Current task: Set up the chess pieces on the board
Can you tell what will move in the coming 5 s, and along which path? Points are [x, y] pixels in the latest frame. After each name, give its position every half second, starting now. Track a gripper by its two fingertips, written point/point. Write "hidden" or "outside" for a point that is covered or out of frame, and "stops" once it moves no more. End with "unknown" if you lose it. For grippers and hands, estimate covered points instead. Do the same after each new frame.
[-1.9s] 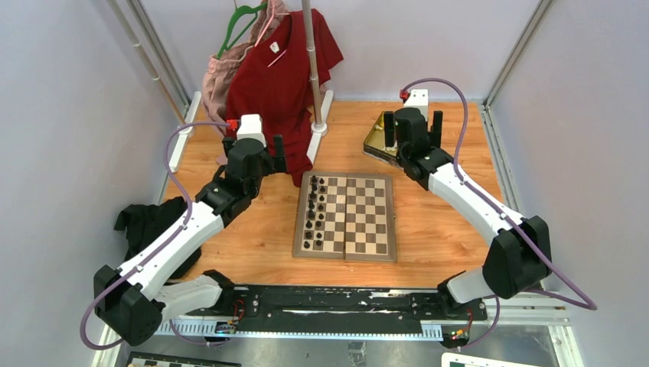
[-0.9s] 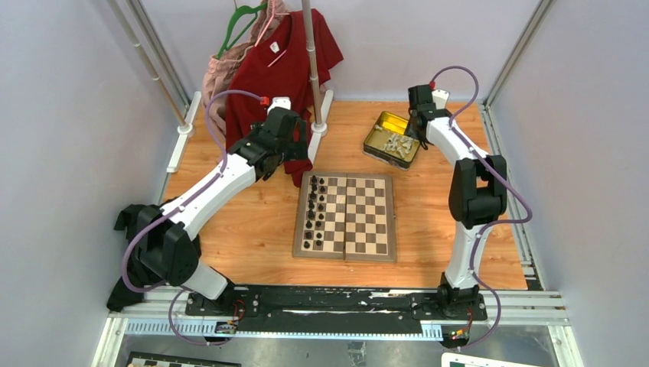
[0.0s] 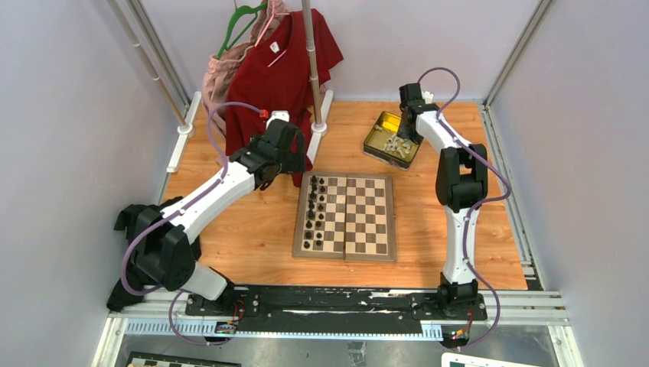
white chess piece: [414, 142] [414, 142] [414, 141] [415, 141] hidden [381, 190] stops
left gripper: [261, 143]/[302, 140] [260, 145]/[301, 142] [259, 146]/[301, 143] [255, 144]/[299, 141] [249, 141]/[294, 138] [247, 144]/[292, 141] [246, 145]/[292, 142] [247, 147]/[293, 144] stops
right gripper: [403, 137]/[419, 142] [408, 139]/[418, 143] [409, 139]/[418, 142] [407, 135]/[416, 137] [390, 148]/[400, 150] [379, 182]/[387, 182] [376, 191]/[383, 191] [375, 191]/[382, 191] [374, 191]/[382, 191] [372, 193]/[386, 193] [370, 182]/[387, 182]

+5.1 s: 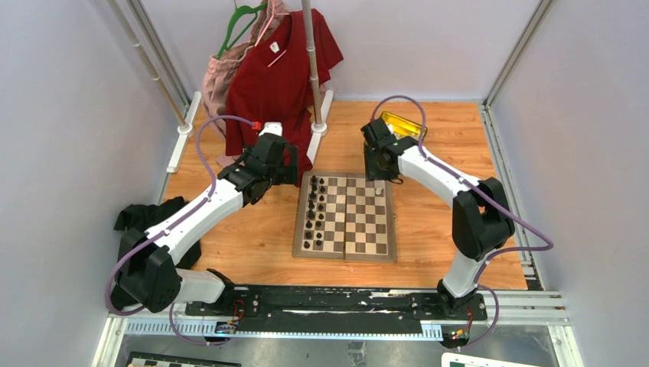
white chess piece: hidden [396, 139] [396, 139] [396, 139] [396, 139] [397, 139] [399, 136] hidden [369, 180] stops
right gripper: [369, 178]/[386, 178] [381, 130]/[399, 132] [390, 137]/[405, 138] [393, 136]/[407, 138] [392, 139]/[403, 139] [393, 139]/[401, 139] [393, 136]/[400, 136] [377, 145]/[385, 145] [369, 167]/[377, 167] [369, 173]/[376, 173] [373, 166]/[382, 166]

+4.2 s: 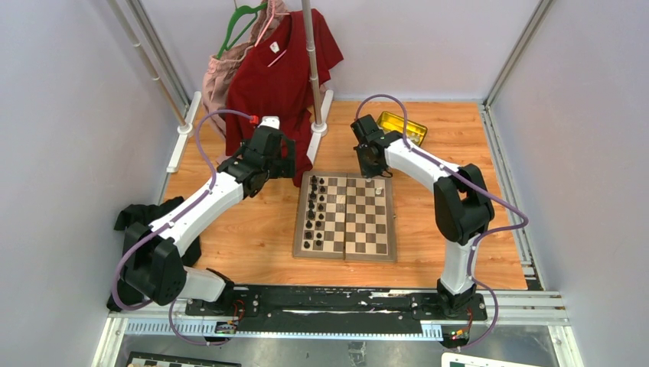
right gripper: [366, 177]/[373, 177] [371, 170]/[379, 170] [375, 162]/[384, 163] [380, 155]/[390, 156] [384, 148]/[395, 149] [389, 140]/[401, 142] [393, 134]/[406, 136] stops

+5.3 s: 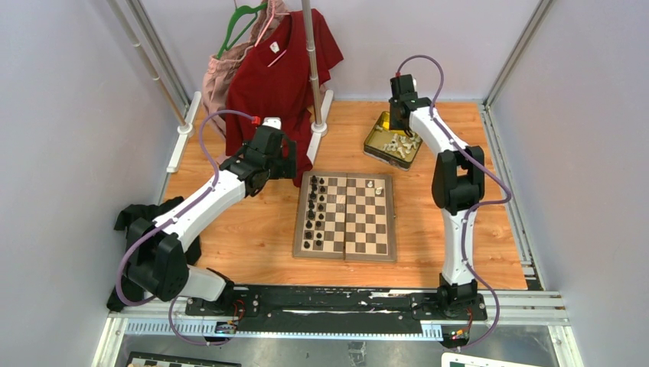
right gripper: [392, 129]/[406, 131] [395, 132]/[408, 134] [397, 135]/[410, 137] [400, 138]/[412, 139] stops

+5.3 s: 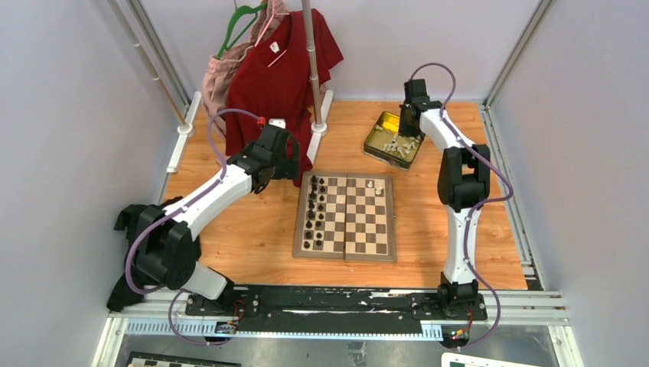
white chess piece: [407, 138] hidden hidden [369, 193] stops
right gripper: [403, 136]/[410, 136] [387, 157]/[394, 157] [371, 178]/[379, 178] [365, 189]/[372, 189] [366, 193]/[373, 192] [366, 193]/[373, 192] [366, 193]/[373, 192] [365, 193]/[375, 192] [364, 192]/[376, 191] [364, 168]/[378, 168] [374, 137]/[387, 138]

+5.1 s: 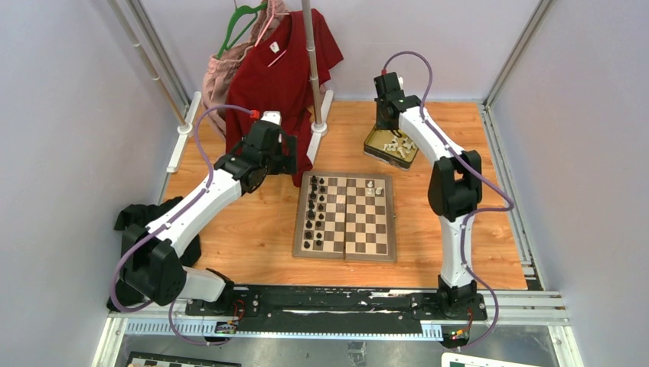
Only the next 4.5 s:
white chess piece: hidden [379, 128] hidden hidden hidden [383, 130] [388, 123] [374, 157] [369, 191] [379, 220]
left gripper: [248, 140]/[293, 137] [253, 143]/[295, 140] [258, 144]/[300, 141] [260, 144]/[301, 141] [263, 145]/[302, 142] [264, 146]/[304, 143] [258, 145]/[300, 142] [245, 155]/[290, 152] [235, 164]/[282, 161] [227, 170]/[277, 167]
right gripper: [378, 128]/[391, 129] [389, 127]/[400, 129] [378, 131]/[388, 130] [380, 131]/[388, 130] [382, 132]/[388, 130] [381, 131]/[386, 129] [385, 123]/[390, 121] [371, 157]/[376, 155] [366, 191]/[371, 187] [376, 219]/[381, 216]

